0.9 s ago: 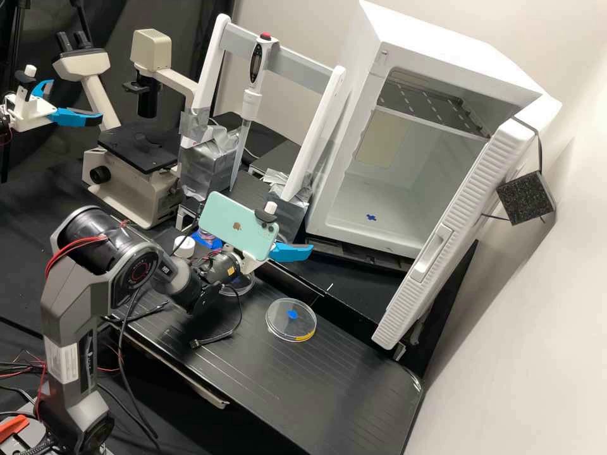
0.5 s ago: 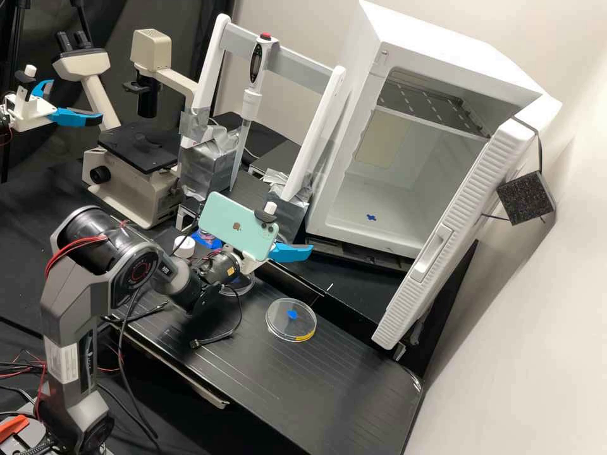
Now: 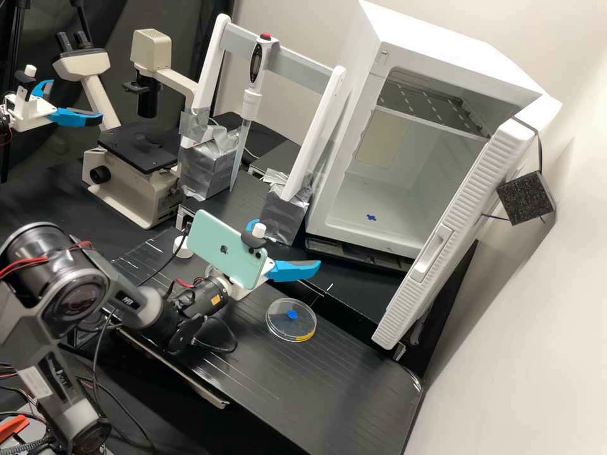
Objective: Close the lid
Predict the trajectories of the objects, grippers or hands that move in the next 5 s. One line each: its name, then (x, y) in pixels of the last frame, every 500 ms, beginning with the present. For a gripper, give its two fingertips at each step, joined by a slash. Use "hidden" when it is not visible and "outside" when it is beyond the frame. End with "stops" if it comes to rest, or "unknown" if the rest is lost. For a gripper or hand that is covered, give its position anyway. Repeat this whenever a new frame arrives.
clear petri dish lid with blue mark: (291, 319) (291, 319) (291, 319) (291, 319) (291, 319) (287, 312) (277, 294) (266, 276) (245, 262) (229, 267) (229, 274)
right gripper: (259, 220)/(321, 263) (275, 254)/(335, 306) (274, 275)/(331, 331) (275, 283)/(330, 340) (279, 283)/(329, 334) (276, 277)/(325, 322) (264, 260)/(314, 302) (252, 243)/(303, 281) (228, 230)/(281, 260) (210, 236)/(265, 260) (210, 245)/(265, 268)

